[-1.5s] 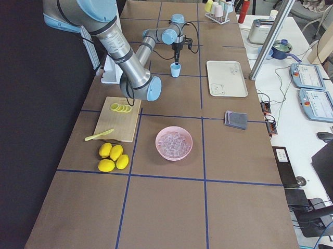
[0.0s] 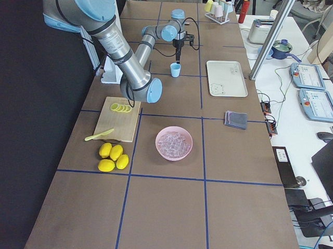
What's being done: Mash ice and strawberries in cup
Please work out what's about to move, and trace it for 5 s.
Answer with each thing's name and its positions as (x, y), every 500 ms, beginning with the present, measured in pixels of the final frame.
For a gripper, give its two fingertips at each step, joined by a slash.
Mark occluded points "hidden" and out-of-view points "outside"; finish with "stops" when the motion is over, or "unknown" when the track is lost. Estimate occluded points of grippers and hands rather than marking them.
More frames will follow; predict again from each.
robot's left gripper: outside outside/(185, 1) (185, 9)/(184, 13) (183, 21)/(183, 25) (180, 29)/(181, 34) (179, 31)/(179, 36) stops
robot's right gripper: (180, 56)/(179, 63) (186, 58)/(186, 67) (195, 67)/(197, 77) (202, 90)/(206, 102) (203, 109)/(209, 123) (202, 121)/(207, 137) (202, 124)/(208, 140) stops

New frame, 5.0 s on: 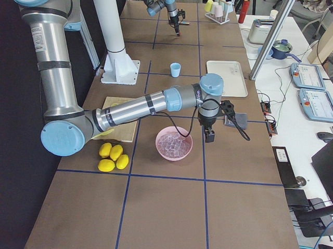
red strawberry: (178, 35) (180, 32) (181, 30) (178, 39) (174, 51) (175, 59) hidden hidden hidden hidden hidden
robot's left gripper: (180, 34)/(179, 36) (180, 32)/(180, 34) (181, 29)/(181, 30) (181, 36)/(182, 38) (174, 51)/(175, 52) (176, 60)/(176, 62) (177, 62)/(178, 65) (177, 60)/(178, 65) (179, 56)/(179, 63) (184, 43)/(184, 49) (190, 28)/(189, 35)
robot's right gripper: (202, 126)/(207, 141) (202, 126)/(207, 141) (202, 127)/(207, 143) (198, 135)/(202, 152) (195, 141)/(199, 158) (195, 141)/(198, 159) (195, 141)/(199, 159) (195, 141)/(199, 159) (195, 141)/(199, 159) (194, 146)/(198, 164) (190, 155)/(194, 173)

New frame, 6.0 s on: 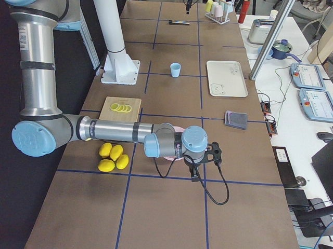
steel muddler with black tip: (179, 22) (179, 22) (179, 22) (179, 22) (179, 22) (179, 22) (179, 22) (180, 20) (183, 17) (187, 11) (188, 8)
robot's left gripper: (191, 8)/(188, 14) (189, 13)/(188, 18) (188, 15)/(188, 20) (186, 21)/(187, 26) (185, 21)/(185, 26) (184, 22)/(184, 26) (184, 23)/(184, 24) (185, 22)/(185, 23) (189, 16)/(189, 17) (200, 7)/(199, 8) outside

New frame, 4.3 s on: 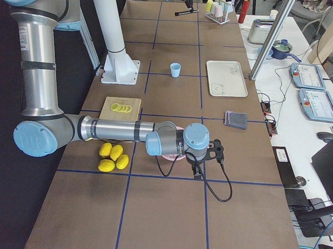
steel muddler with black tip: (187, 12) (188, 9) (189, 6) (188, 6) (181, 21) (179, 33) (179, 42) (180, 45) (181, 49) (182, 53) (181, 56)
robot's left gripper: (196, 11)/(195, 11) outside outside outside (186, 15)/(185, 16) (184, 27)/(182, 28) (185, 36)/(183, 37) (186, 40)/(183, 41) (186, 44)/(184, 45) (187, 48)/(185, 49) (186, 50)/(184, 52)

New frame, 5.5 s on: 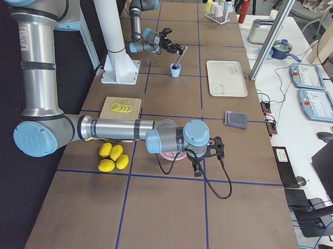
steel muddler with black tip: (180, 59) (180, 54) (180, 49) (181, 43) (184, 35) (188, 27) (191, 20) (187, 17) (182, 18) stops
robot's left gripper: (185, 52)/(183, 54) (185, 52)/(183, 53) (185, 44)/(183, 44) (184, 26)/(182, 26) (190, 22)/(188, 22) (196, 20)/(194, 20) (199, 16)/(198, 16) (192, 15)/(192, 16) (187, 20)/(187, 21) stops

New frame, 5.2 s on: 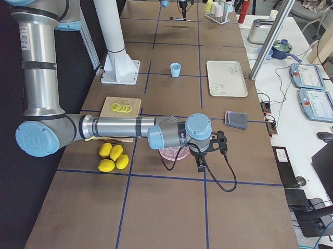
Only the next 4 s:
robot's left gripper: (186, 20)/(186, 22) (187, 19)/(187, 21) (187, 19)/(187, 20) (187, 19)/(187, 21) (187, 19)/(187, 21) (187, 18)/(186, 22) (186, 17)/(186, 22) (186, 13)/(185, 18) (191, 1)/(189, 6)

